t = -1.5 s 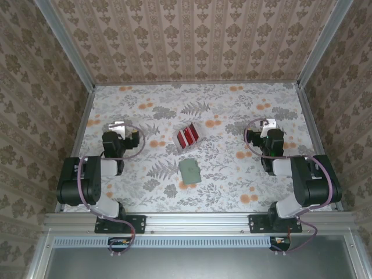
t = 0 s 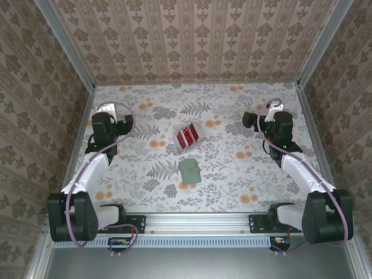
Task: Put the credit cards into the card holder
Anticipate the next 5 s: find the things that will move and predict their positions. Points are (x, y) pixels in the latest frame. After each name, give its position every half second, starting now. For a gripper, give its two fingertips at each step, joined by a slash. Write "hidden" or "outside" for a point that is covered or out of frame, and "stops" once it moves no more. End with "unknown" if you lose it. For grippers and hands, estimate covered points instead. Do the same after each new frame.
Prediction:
green card holder wallet: (189, 171) (190, 171) (190, 171) (191, 171) (192, 169) (192, 161) (192, 156) (192, 153) (193, 157) (203, 168) (208, 167)
robot's left gripper: (108, 120)/(129, 117) (144, 150)/(161, 148) (148, 158)/(163, 152) (148, 160)/(163, 154) (151, 159)/(166, 153) (164, 156)/(177, 151) (183, 152)/(189, 150) (188, 148)/(189, 148) (185, 151)/(189, 149) (181, 162)/(188, 160) (195, 157)/(204, 159)
robot's right gripper: (247, 113)/(267, 115) (203, 162)/(217, 158) (187, 168)/(196, 161) (190, 170)/(196, 166) (193, 166)/(193, 166) (196, 158)/(196, 158) (196, 152)/(196, 152) (197, 150)/(197, 150) (204, 151)/(204, 151) (214, 167)/(214, 167) (219, 159)/(219, 159)

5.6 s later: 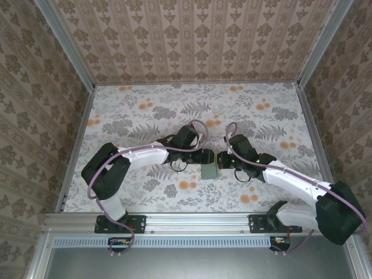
robot's left gripper: (201, 160)/(212, 160) (201, 163)/(213, 162) (199, 164)/(212, 164) (201, 166)/(214, 163) (201, 165)/(213, 161) (203, 163)/(209, 161) (197, 161)/(200, 160) (185, 172)/(192, 170) stops
robot's right gripper: (218, 158)/(218, 158) (217, 157)/(217, 157) (216, 157)/(216, 157) (217, 157)/(217, 157) (216, 155)/(216, 155) (215, 155)/(215, 155) (222, 162)/(222, 162) (228, 160)/(232, 162) (225, 150)/(231, 151) (215, 167)/(221, 168) (213, 169)/(219, 169)

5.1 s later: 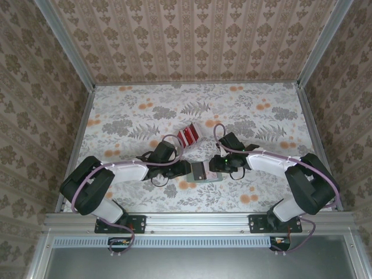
green card holder wallet: (204, 171) (198, 171) (197, 171) (195, 172) stops
robot's left gripper: (183, 173)/(190, 171) (184, 172)/(191, 170) (184, 172)/(191, 170) (167, 172)/(174, 168) (165, 173)/(172, 170) (168, 170)/(176, 167) (165, 156)/(174, 152) (168, 145)/(176, 141) (171, 147)/(179, 143) stops
robot's right gripper: (211, 168)/(217, 169) (201, 164)/(207, 165) (192, 167)/(197, 168) (182, 171)/(187, 171) (187, 170)/(194, 170) (199, 166)/(206, 167) (197, 138)/(204, 138) (194, 132)/(202, 131) (189, 132)/(196, 131) stops

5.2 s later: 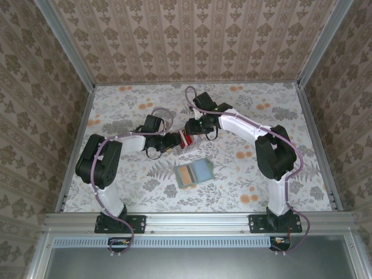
black credit card: hidden hidden (197, 128) (195, 125) (187, 119) (187, 119) (189, 122) (192, 128) (194, 136) (198, 164) (199, 171)
robot's left gripper: (173, 147)/(181, 143) (173, 147)/(181, 143) (173, 147)/(181, 143) (177, 129)/(184, 126) (187, 127)/(192, 125) (187, 125)/(188, 125) (188, 127)/(188, 127) (191, 130)/(191, 130) (184, 130)/(187, 128) (171, 153)/(175, 151) (168, 172)/(173, 170)
robot's right gripper: (188, 132)/(195, 131) (191, 130)/(195, 130) (199, 127)/(199, 126) (199, 124)/(199, 124) (191, 119)/(191, 119) (191, 122)/(192, 122) (195, 116)/(198, 118) (194, 123)/(196, 124) (195, 130)/(195, 130) (201, 165)/(201, 165) (201, 168)/(201, 168)

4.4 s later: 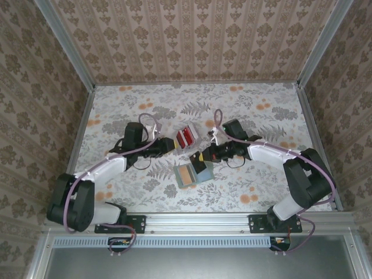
black credit card: (198, 162) (199, 171) (198, 171) (198, 171) (197, 172) stops
robot's left gripper: (173, 148)/(177, 146) (166, 169)/(171, 167) (172, 176)/(176, 175) (171, 175)/(175, 174) stops
robot's right gripper: (200, 159)/(200, 159) (201, 168)/(201, 168) (200, 170)/(200, 170) (200, 168)/(200, 168) (199, 169)/(199, 169) (196, 168)/(196, 168) (196, 169)/(196, 169) (194, 171)/(194, 171) (196, 168)/(196, 168) stops

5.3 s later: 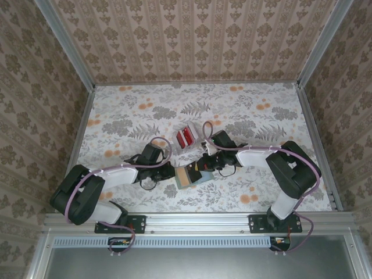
green card holder wallet: (194, 174) (194, 174) (194, 174) (193, 174) (193, 173) (192, 173) (191, 177) (182, 177) (181, 174) stops
black credit card: (194, 173) (190, 174) (185, 175) (186, 175) (186, 175) (187, 176) (189, 183) (185, 182) (185, 177) stops
robot's left gripper: (174, 174)/(174, 174) (174, 174)/(174, 174) (174, 174)/(174, 174) (174, 174)/(175, 173) (166, 165)/(173, 164) (176, 165)/(180, 164) (175, 183)/(179, 182) (174, 190)/(179, 190) (176, 187)/(183, 186) (169, 172)/(175, 170) (158, 157)/(165, 154)
robot's right gripper: (196, 169)/(196, 169) (194, 172)/(194, 172) (189, 172)/(189, 172) (191, 172)/(196, 172) (205, 178)/(208, 177) (209, 175)/(212, 175) (203, 168)/(206, 168) (179, 165)/(182, 164) (173, 166)/(176, 165) (183, 140)/(189, 139) (201, 131)/(207, 131)

